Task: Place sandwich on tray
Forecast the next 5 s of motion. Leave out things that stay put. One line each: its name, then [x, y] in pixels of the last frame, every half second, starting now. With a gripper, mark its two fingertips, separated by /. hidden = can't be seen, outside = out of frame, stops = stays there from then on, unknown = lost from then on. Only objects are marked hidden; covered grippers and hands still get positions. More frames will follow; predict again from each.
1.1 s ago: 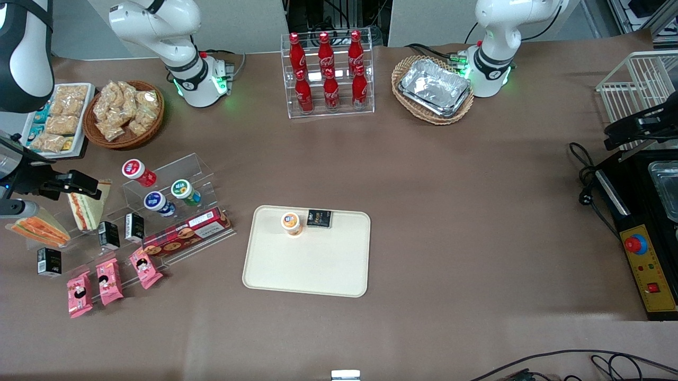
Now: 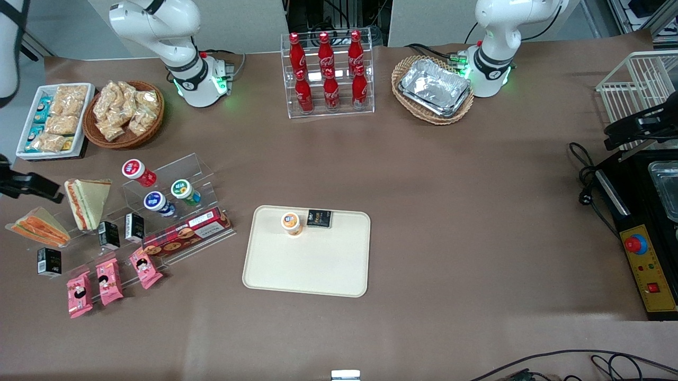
wrapped sandwich with orange filling: [40, 228] [40, 228] [40, 228] [40, 228] [40, 228] [40, 228] [40, 228] [40, 228] [37, 233] [59, 236] [90, 238]
gripper: [25, 195]/[64, 200] [14, 192]/[37, 215] [5, 186]/[10, 219] [10, 188]/[1, 223] [18, 197]/outside [26, 202]/outside [34, 207]/[7, 233] [42, 219]/[20, 240] [43, 229]/[32, 240] [19, 228]/[9, 238] [65, 233]/[60, 240]

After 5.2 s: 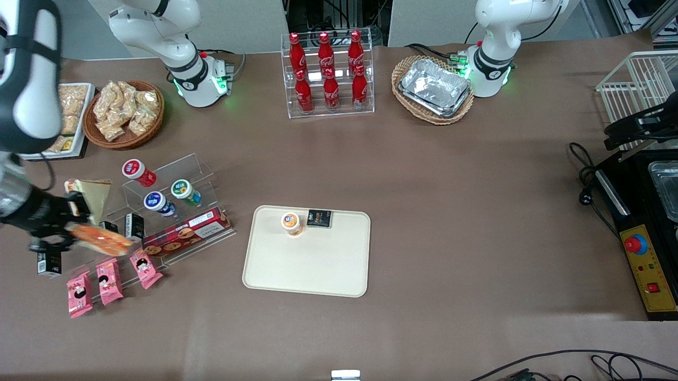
wrapped sandwich with orange filling: [100, 239] [176, 246] [248, 258] [289, 271] [308, 272] [312, 269] [306, 267] stops
gripper: [94, 234]/[89, 242] [176, 233]/[172, 241] [245, 252]/[242, 259] [289, 273]/[286, 279] [310, 267]/[307, 273] [315, 265]/[314, 271] [311, 261]/[309, 276] [305, 252]/[299, 282] [273, 234]/[273, 268] [214, 220]/[233, 248] [156, 213]/[187, 231]

